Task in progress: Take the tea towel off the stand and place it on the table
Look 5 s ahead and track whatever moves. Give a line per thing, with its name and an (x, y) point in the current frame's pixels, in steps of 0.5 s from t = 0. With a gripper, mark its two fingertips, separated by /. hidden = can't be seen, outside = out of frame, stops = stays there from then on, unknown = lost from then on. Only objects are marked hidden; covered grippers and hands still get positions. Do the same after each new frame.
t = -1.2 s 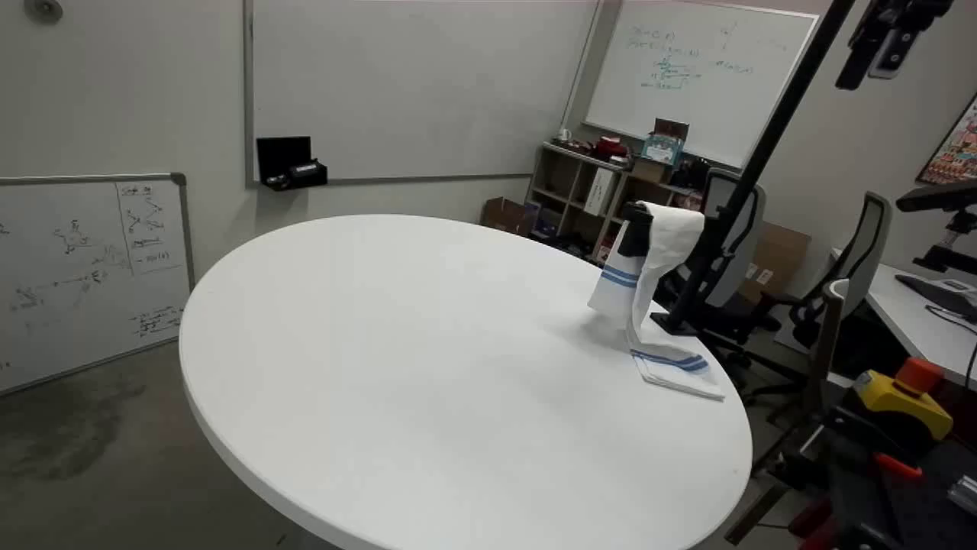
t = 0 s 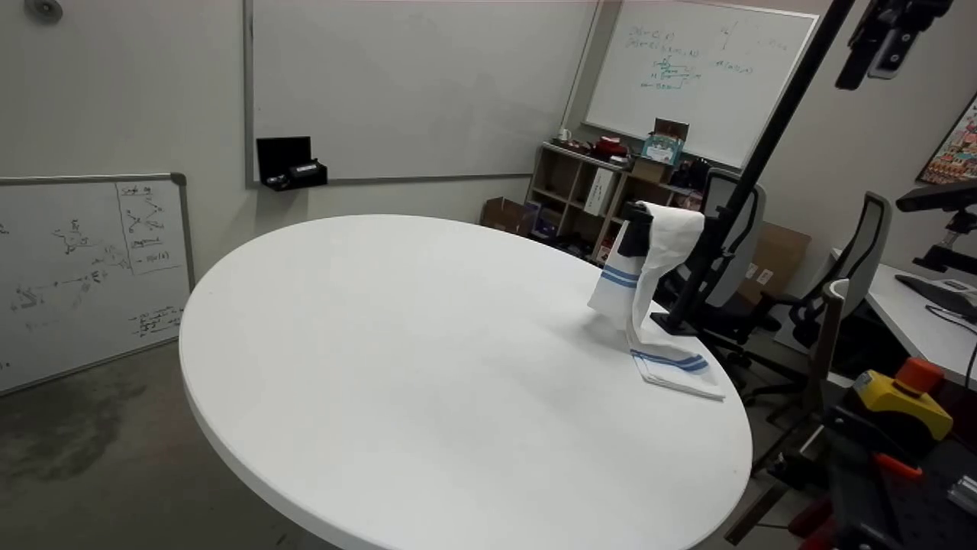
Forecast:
gripper: (844, 89)/(874, 81) (844, 89)/(874, 81) (844, 89)/(874, 81) (827, 93)/(842, 81) (766, 123)/(751, 115) (738, 160)/(712, 159) (715, 182)/(683, 184) (697, 195)/(665, 198) (688, 206)/(656, 210) (684, 212)/(655, 216) (675, 216)/(661, 218)

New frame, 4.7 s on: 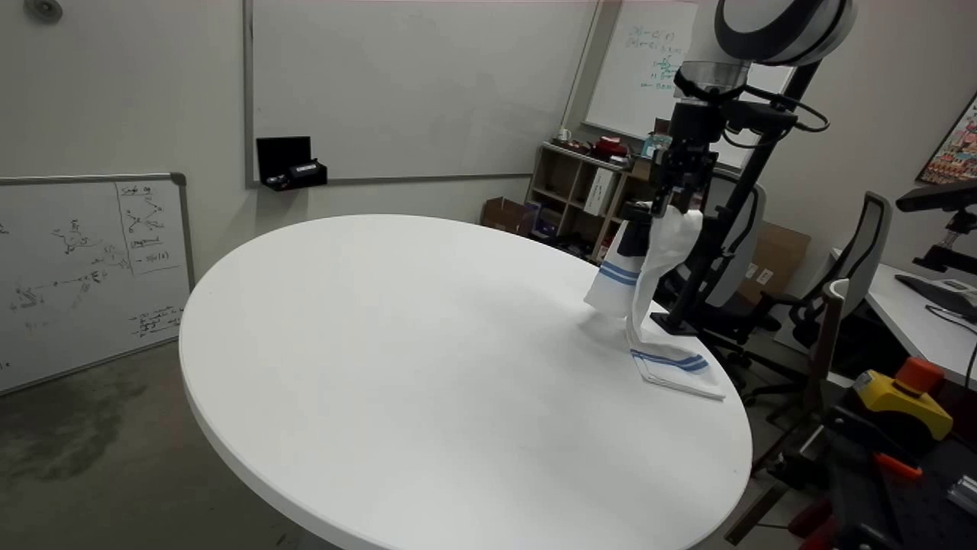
white tea towel with blue stripes: (652, 296) (651, 293) (653, 283) (650, 231) (667, 189) (688, 216) (693, 271) (696, 330) (683, 352) (664, 381) (647, 403)
gripper: (680, 213)/(657, 217) (670, 218)/(665, 219) (670, 210)/(665, 210) (684, 139)/(680, 137) (720, 90)/(718, 86) (755, 88)/(755, 84) (757, 155)/(758, 153) (745, 231)/(746, 232) (730, 264)/(732, 266) (709, 267)/(713, 278) (704, 251)/(710, 274)

